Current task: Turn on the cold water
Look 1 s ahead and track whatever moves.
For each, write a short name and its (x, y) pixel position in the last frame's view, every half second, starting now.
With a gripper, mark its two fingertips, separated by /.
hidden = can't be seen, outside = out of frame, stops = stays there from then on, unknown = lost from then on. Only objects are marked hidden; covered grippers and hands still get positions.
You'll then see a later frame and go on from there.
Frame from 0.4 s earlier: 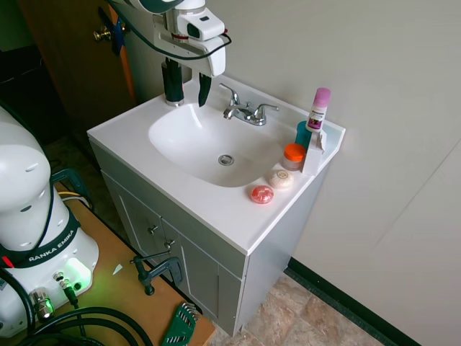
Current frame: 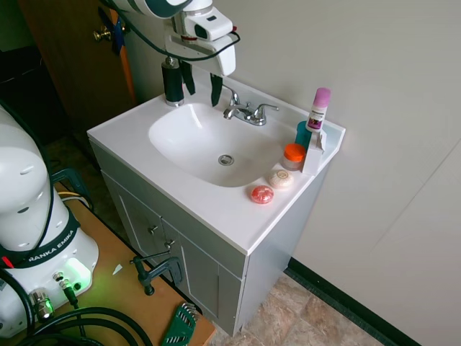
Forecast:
gripper: (213, 101)/(192, 90) (277, 94)/(257, 88) (289, 103)/(270, 99)

